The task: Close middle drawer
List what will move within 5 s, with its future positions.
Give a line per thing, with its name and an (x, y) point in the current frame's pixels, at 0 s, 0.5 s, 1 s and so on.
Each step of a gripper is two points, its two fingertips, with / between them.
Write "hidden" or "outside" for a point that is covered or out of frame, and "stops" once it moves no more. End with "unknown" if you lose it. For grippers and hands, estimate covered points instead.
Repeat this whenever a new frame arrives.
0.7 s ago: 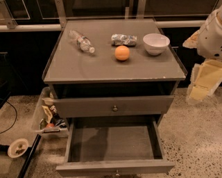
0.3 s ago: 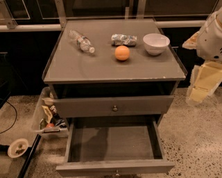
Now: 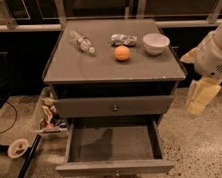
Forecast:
robot gripper with yellow fingers: (181, 60)/(192, 115) (176, 86)/(185, 132) (172, 109)/(177, 136) (170, 127)/(170, 137) (167, 140)/(168, 145) (161, 160)/(162, 164) (156, 165)/(156, 168) (154, 167)/(154, 170) (151, 170)/(151, 173) (147, 172)/(147, 175) (143, 172)/(144, 175)

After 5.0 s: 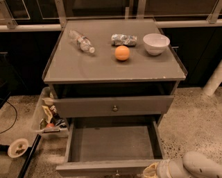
gray wooden drawer with metal knob: (114, 145) (114, 145) (114, 144) (114, 140) (114, 135) (114, 128) (113, 122) (113, 121) (113, 120) (113, 117) (113, 114)
robot gripper with yellow fingers: (143, 172)/(144, 175) (143, 172)/(144, 175) (143, 168)/(146, 177) (141, 162)/(145, 173) (136, 156)/(136, 160) (135, 149)/(136, 152) (135, 141)/(135, 144) (134, 138)/(134, 144) (133, 134)/(132, 143) (134, 128)/(133, 147) (135, 124)/(134, 151)

